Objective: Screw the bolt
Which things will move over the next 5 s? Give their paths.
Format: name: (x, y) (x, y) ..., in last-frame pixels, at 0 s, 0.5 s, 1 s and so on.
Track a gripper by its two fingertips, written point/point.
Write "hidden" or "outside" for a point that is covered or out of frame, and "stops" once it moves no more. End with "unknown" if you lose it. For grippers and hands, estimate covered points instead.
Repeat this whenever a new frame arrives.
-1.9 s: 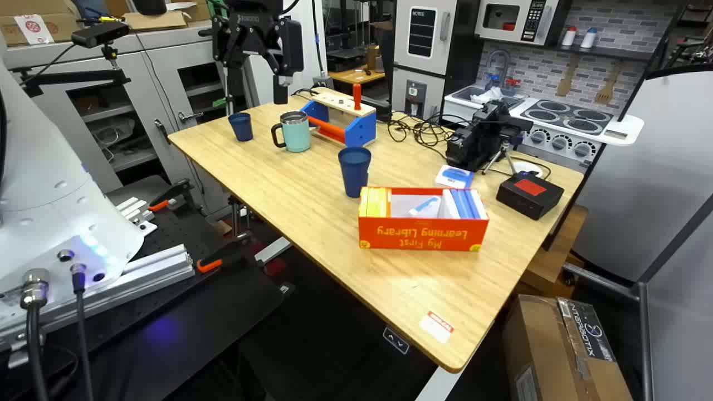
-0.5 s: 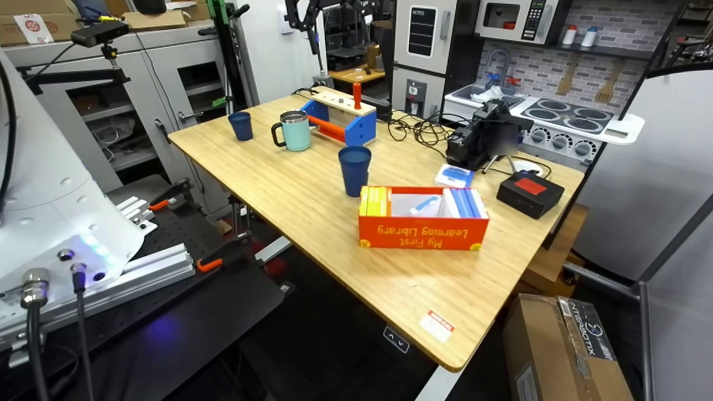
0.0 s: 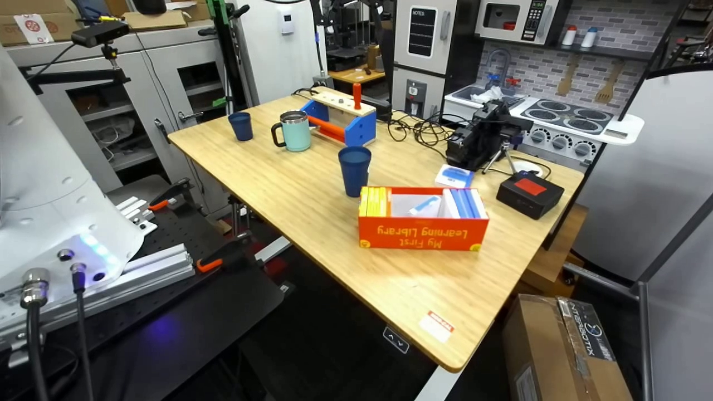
gripper: (379, 29)/(344, 44) (376, 25)/(346, 40) (377, 29)/(348, 45) (391, 45)/(369, 64) (374, 35)/(361, 54) (346, 38)/(335, 51) (333, 37)/(323, 45) (334, 39)/(324, 47) (324, 52)/(307, 55) (342, 69)/(321, 73) (351, 73)/(331, 83)

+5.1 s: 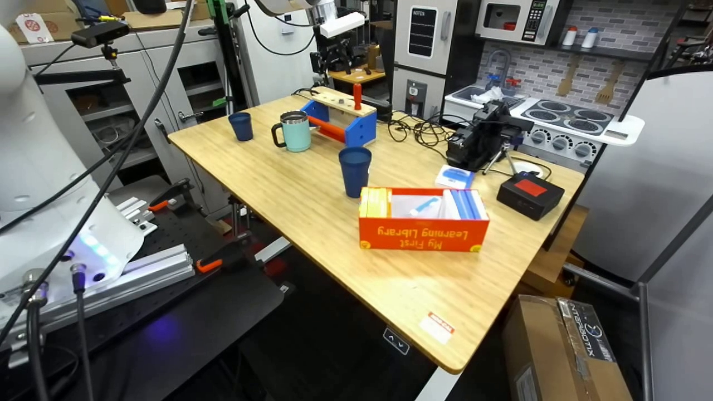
gripper: (348, 74)/(329, 84) (347, 82)/(328, 92) (353, 87)/(334, 98) (352, 86)/(333, 97) (353, 88)/(334, 99) (354, 97)/(339, 106) (351, 96)/(338, 103) (336, 84)/(328, 88) (336, 78)/(319, 86) (355, 100)/(337, 108) (358, 102)/(339, 110)

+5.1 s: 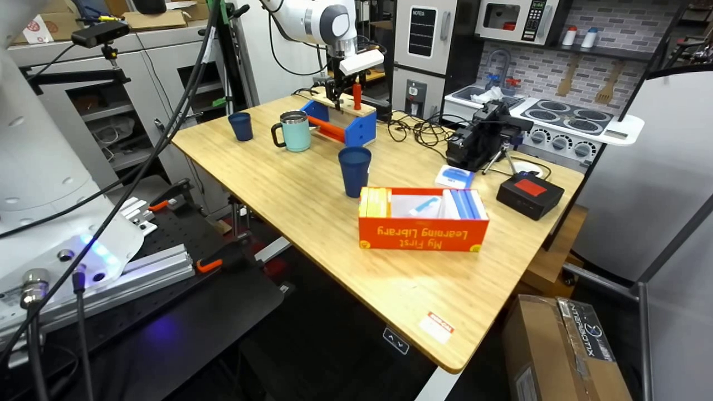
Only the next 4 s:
gripper: (357, 102)/(339, 110) (355, 99)/(338, 108) (352, 98)/(336, 106) (345, 101)/(338, 104) (344, 101)/(340, 103) (345, 102)/(340, 103) (348, 100)/(337, 103) (355, 96)/(331, 100) (355, 90)/(331, 96)

